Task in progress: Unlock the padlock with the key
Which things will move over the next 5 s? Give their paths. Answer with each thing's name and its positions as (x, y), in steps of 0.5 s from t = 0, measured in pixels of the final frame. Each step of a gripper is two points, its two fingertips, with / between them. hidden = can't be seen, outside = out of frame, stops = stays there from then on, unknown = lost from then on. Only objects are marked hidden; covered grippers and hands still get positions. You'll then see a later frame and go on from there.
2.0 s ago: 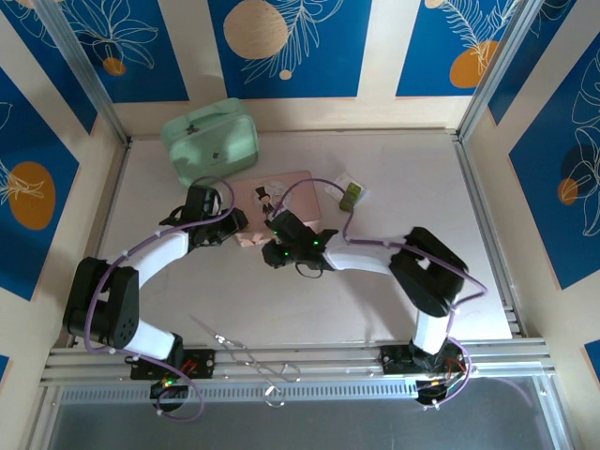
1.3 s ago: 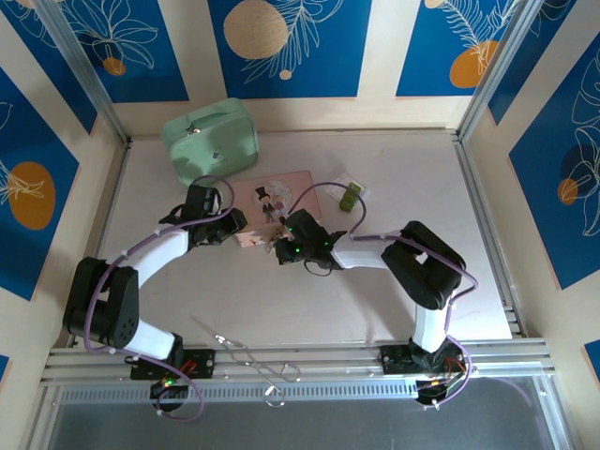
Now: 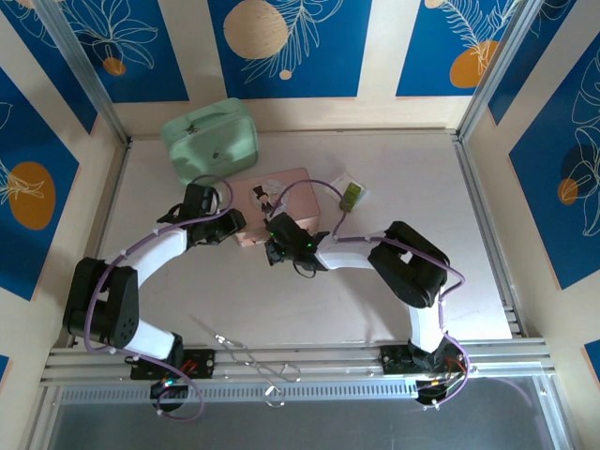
robot's right gripper: (274, 244)/(274, 244) (271, 240)/(274, 239) (282, 240)/(301, 232) (284, 249)/(303, 241) (275, 245)/(292, 237) (274, 251)/(292, 243) (269, 243)/(286, 235) (267, 242)/(283, 233) (270, 239)/(278, 235) (278, 239)/(292, 236) (297, 230)/(308, 232)

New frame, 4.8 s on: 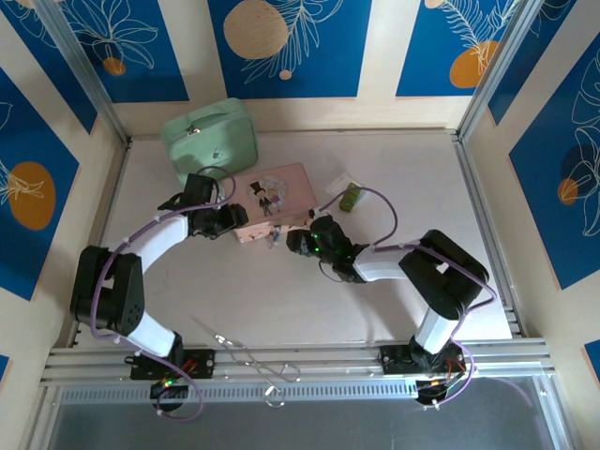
pink illustrated tin box: (269, 202) (269, 202) (269, 202) (269, 202) (267, 200) (266, 200) (265, 199) (262, 197) (257, 195) stops
small blue padlock with key: (276, 236) (276, 236) (276, 236) (276, 235) (274, 233) (273, 232) (273, 230) (272, 227) stops
robot's right gripper: (293, 234)/(308, 234) (289, 237)/(297, 239) (280, 240)/(287, 242) (281, 240)/(281, 240) (275, 235)/(275, 235) (277, 234)/(287, 237) (277, 229)/(285, 231) (274, 229)/(281, 229) (274, 227)/(275, 227) (291, 243)/(291, 243) (284, 229)/(294, 229)

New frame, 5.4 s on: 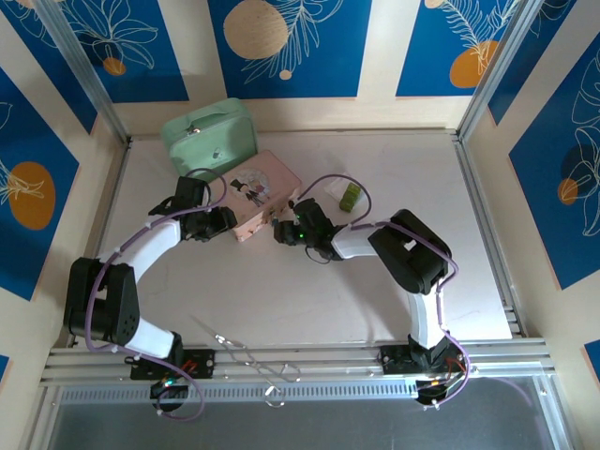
pink illustrated tin box: (257, 195) (257, 195) (260, 199) (269, 207) (278, 204) (282, 201) (282, 200) (281, 199) (277, 204) (272, 208) (272, 208)
small blue padlock with key: (275, 223) (275, 222) (277, 226) hidden hidden hidden (298, 224) (305, 218) (315, 241) (322, 264) (315, 269)
robot's left gripper: (219, 230)/(232, 223) (219, 230)/(232, 223) (218, 231)/(231, 224) (221, 225)/(236, 217) (238, 223)/(252, 216) (243, 222)/(255, 216) (246, 222)/(257, 216) (246, 222)/(257, 216) (238, 230)/(253, 224) (247, 239)/(266, 237) (251, 251)/(269, 248)
robot's right gripper: (279, 230)/(289, 229) (278, 226)/(280, 226) (281, 235)/(281, 235) (283, 247)/(283, 247) (290, 241)/(290, 241) (296, 235)/(296, 235) (301, 228)/(301, 228) (320, 220)/(320, 220) (311, 243)/(311, 243) (325, 268)/(325, 268) (318, 272)/(318, 272)

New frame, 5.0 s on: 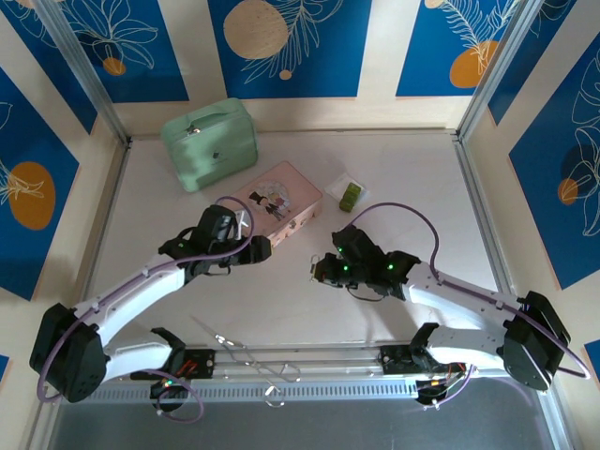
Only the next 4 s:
small blue padlock with key: (315, 269) (309, 278) (288, 282) stops
robot's left gripper: (251, 251)/(269, 248) (252, 250)/(269, 246) (251, 250)/(269, 246) (245, 244)/(265, 240) (172, 196)/(210, 192) (149, 229)/(183, 222) (171, 219)/(204, 218) stops
robot's right gripper: (318, 272)/(318, 272) (313, 283)/(313, 283) (290, 283)/(294, 284) (301, 265)/(319, 269) (373, 225)/(404, 229) (415, 239)/(450, 251) (385, 214)/(418, 216) (384, 210)/(414, 211) (383, 210)/(414, 211)

